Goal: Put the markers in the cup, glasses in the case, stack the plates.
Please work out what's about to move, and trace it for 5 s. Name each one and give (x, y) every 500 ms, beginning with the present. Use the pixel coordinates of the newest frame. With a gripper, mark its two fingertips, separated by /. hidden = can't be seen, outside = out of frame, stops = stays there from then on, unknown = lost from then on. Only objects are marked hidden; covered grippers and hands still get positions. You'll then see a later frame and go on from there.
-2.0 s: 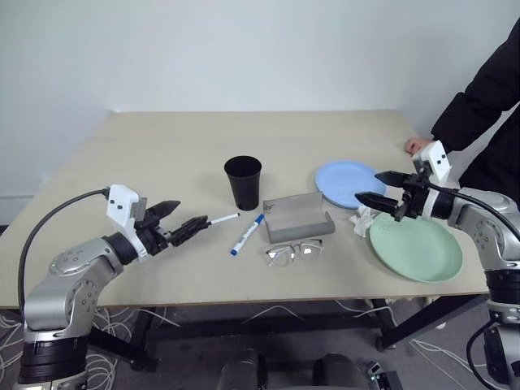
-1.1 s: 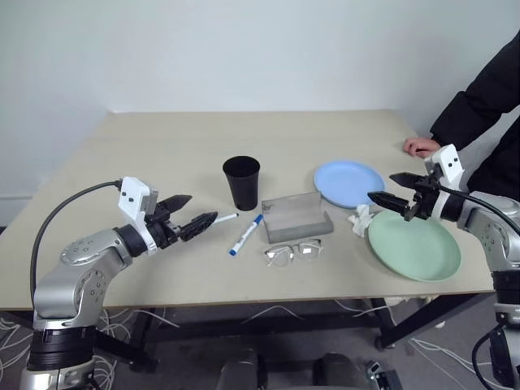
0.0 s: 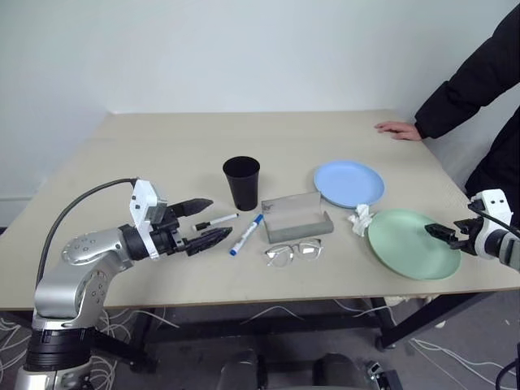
green plate: (415, 245) (414, 245) (409, 236) (411, 218) (405, 186) (359, 169) (348, 174) (343, 180) stops
right gripper: (453, 223)/(424, 227) (443, 246)/(435, 238) (446, 230)/(443, 226) (453, 214)/(451, 210) (448, 188)/(446, 184) (398, 166)/(396, 160) (383, 170)/(380, 165) (376, 182)/(372, 179) (368, 197)/(356, 206) (364, 211)/(348, 227) (365, 217)/(352, 228)

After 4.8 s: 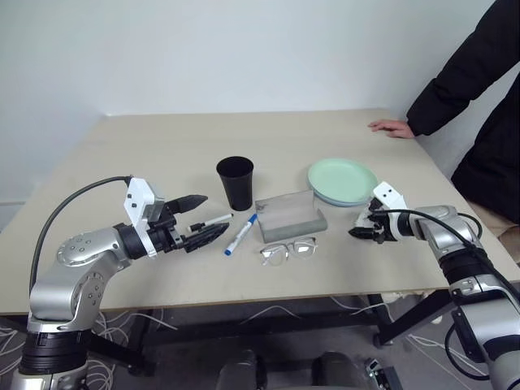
crumpled white tissue: (366, 220) (366, 216) (351, 203) (335, 189) (326, 181) stops
left gripper: (208, 197)/(229, 223) (208, 197)/(230, 223) (208, 196)/(230, 222) (208, 195)/(231, 221) (218, 196)/(239, 223) (247, 198)/(265, 228) (271, 216)/(284, 241) (282, 236)/(290, 253) (285, 241)/(291, 250) (287, 243)/(291, 247) (289, 237)/(293, 242)
right gripper: (366, 217)/(348, 232) (362, 218)/(357, 223) (355, 196)/(348, 206) (348, 175)/(338, 190) (352, 152)/(336, 170) (360, 142)/(342, 164) (356, 155)/(346, 182) (358, 162)/(349, 192) (360, 165)/(350, 195) stops

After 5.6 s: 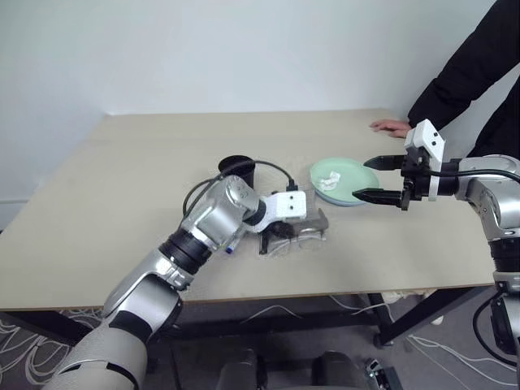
clear-framed glasses: (295, 242) (298, 208) (294, 214) (293, 220) (294, 223) stops
left gripper: (292, 231)/(295, 236) (293, 199)/(295, 204) (289, 201)/(292, 206) (290, 211)/(293, 216) (292, 217)/(295, 222) (292, 217)/(297, 230) (293, 190)/(299, 207) (288, 167)/(296, 184) (288, 183)/(295, 200) (288, 182)/(295, 199) (284, 171)/(291, 187)

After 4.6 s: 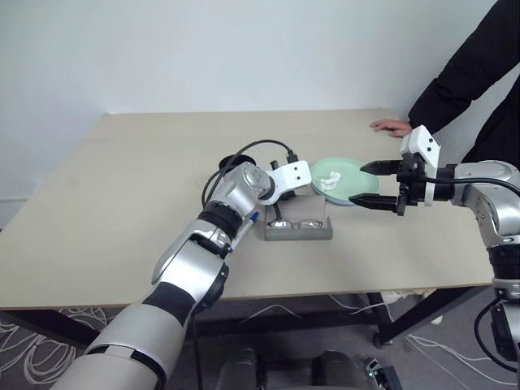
left gripper: (288, 179)/(295, 196) (283, 169)/(290, 185) (282, 176)/(289, 193) (293, 179)/(298, 197) (288, 200)/(292, 219) (284, 205)/(289, 224) (267, 206)/(276, 225) (252, 212)/(265, 231) (237, 219)/(253, 236) (243, 214)/(262, 227) (243, 219)/(262, 232)
right gripper: (359, 168)/(348, 198) (358, 168)/(347, 198) (356, 169)/(345, 198) (353, 165)/(341, 195) (357, 182)/(349, 211) (360, 193)/(354, 223) (360, 193)/(354, 222) (359, 193)/(353, 222) (359, 193)/(353, 221) stops

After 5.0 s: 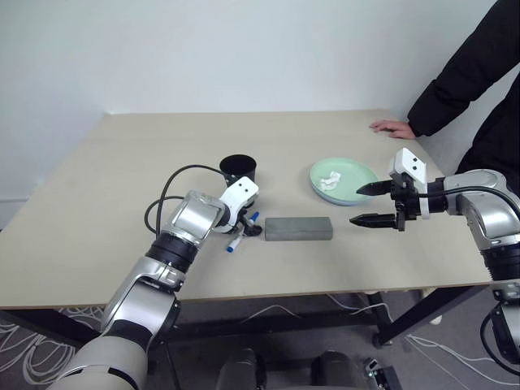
blue-capped marker: (243, 232) (243, 232) (241, 232) (268, 191) (240, 128) (236, 145) (235, 147) (237, 154) (240, 167) (243, 180) (242, 177)
left gripper: (243, 219)/(262, 232) (250, 224)/(256, 228) (248, 223)/(253, 227) (279, 180)/(283, 185) (243, 113)/(248, 115) (238, 130)/(243, 132) (237, 133)/(241, 134) (228, 142)/(235, 147) (215, 158)/(223, 170) (201, 175)/(212, 192) (218, 203)/(225, 220)
right gripper: (356, 192)/(349, 220) (355, 192)/(348, 220) (354, 192)/(347, 220) (353, 191)/(347, 220) (352, 188)/(345, 217) (350, 185)/(343, 214) (349, 184)/(341, 213) stops

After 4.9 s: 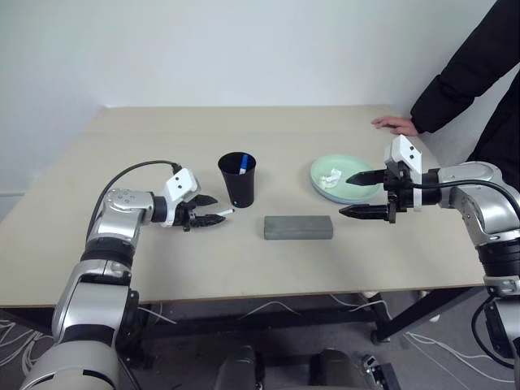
black-capped marker: (212, 217) (215, 216) (216, 216) (217, 220) (238, 205) (253, 163) (239, 135) hidden hidden hidden hidden
left gripper: (219, 202)/(226, 219) (217, 209)/(223, 226) (217, 211)/(224, 227) (217, 216)/(222, 224) (238, 203)/(242, 208) (252, 159)/(256, 164) (238, 133)/(242, 136) (235, 137)/(245, 142) (235, 141)/(255, 150) (225, 143)/(250, 158) (173, 168)/(198, 190)

